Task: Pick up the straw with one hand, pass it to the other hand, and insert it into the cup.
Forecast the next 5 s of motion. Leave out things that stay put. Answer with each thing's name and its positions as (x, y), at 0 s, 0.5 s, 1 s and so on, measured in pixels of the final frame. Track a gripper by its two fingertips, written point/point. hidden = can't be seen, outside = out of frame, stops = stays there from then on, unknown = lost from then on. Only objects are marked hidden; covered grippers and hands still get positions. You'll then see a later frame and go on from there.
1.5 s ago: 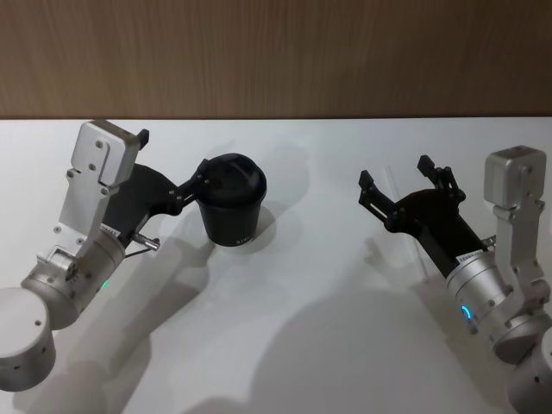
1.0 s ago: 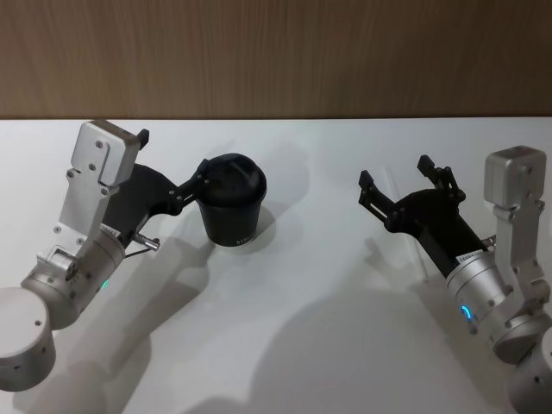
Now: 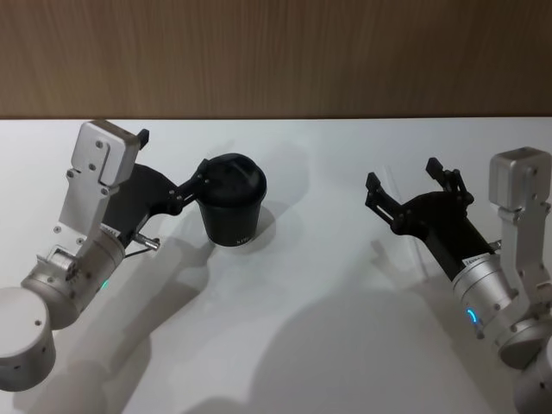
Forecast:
white translucent straw: (406, 224) (406, 224) (406, 224) (406, 224) (406, 224) (406, 224) (406, 224) (407, 224) (406, 222) (402, 222) (390, 192)
robot's right gripper: (373, 177)/(432, 162) (379, 188)/(438, 173) (387, 206)/(444, 191) (391, 215)/(445, 200) (395, 219)/(447, 205) (401, 223)/(453, 209) (404, 229)/(456, 215) (404, 234)/(449, 221) (413, 237)/(434, 230) (419, 238)/(422, 237) (414, 223)/(416, 223)

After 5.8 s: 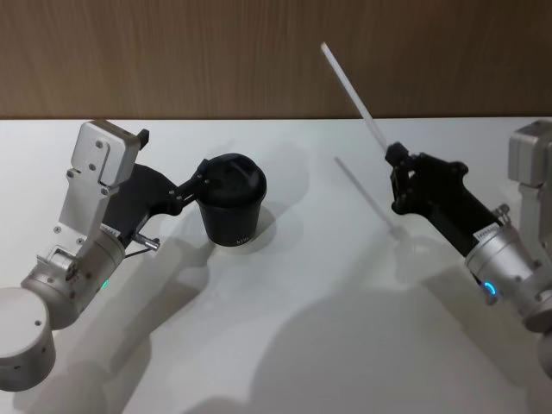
white translucent straw: (364, 113) (340, 89) (317, 66) (294, 68) (280, 69) (278, 70) (275, 70) stops
robot's left gripper: (146, 132)/(204, 162) (146, 132)/(204, 162) (146, 132)/(204, 162) (145, 130)/(203, 160) (148, 111)/(207, 142) (163, 87)/(218, 116) (184, 66)/(229, 84) (211, 45)/(247, 50) (233, 32)/(263, 28) (246, 28)/(274, 20) (258, 23)/(279, 16)
robot's right gripper: (392, 147)/(394, 146) (364, 105)/(365, 104) (337, 94)/(339, 93) (314, 100)/(315, 99) (306, 103)/(308, 102) stops

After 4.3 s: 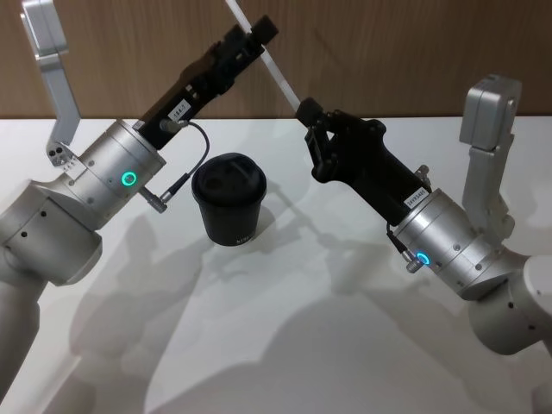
white translucent straw: (275, 70) (274, 70) (272, 70) (271, 70) (264, 73) (254, 75) (238, 77) (218, 78) (201, 80) (193, 85) (191, 87)
robot's left gripper: (242, 29)/(271, 22) (253, 24)/(278, 17) (260, 22)/(272, 18) (254, 23)/(257, 22) (248, 23)/(249, 23) (241, 24)/(243, 23) (232, 24)/(234, 25) (216, 30)/(219, 31) (204, 43)/(206, 45) (197, 51)/(200, 53) (195, 52)/(197, 53)
robot's right gripper: (303, 104)/(305, 103) (303, 104)/(305, 103) (303, 104)/(305, 103) (303, 104)/(305, 103) (295, 105)/(308, 98) (281, 111)/(318, 90) (274, 116)/(326, 87) stops

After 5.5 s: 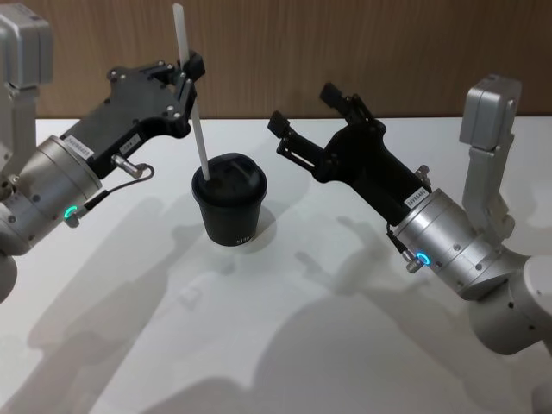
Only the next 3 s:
white translucent straw: (192, 91) (199, 95) (203, 113) (207, 131) (209, 147) (204, 157) (199, 167)
robot's left gripper: (196, 57)/(198, 58) (202, 59)/(204, 61) (208, 64)/(210, 65) (213, 75)/(215, 76) (211, 87)/(226, 96) (196, 97)/(234, 119) (180, 107)/(230, 133)
robot's right gripper: (274, 116)/(326, 87) (274, 116)/(326, 87) (274, 116)/(326, 87) (274, 116)/(326, 87) (274, 116)/(326, 87) (275, 114)/(327, 85) (283, 111)/(336, 81)

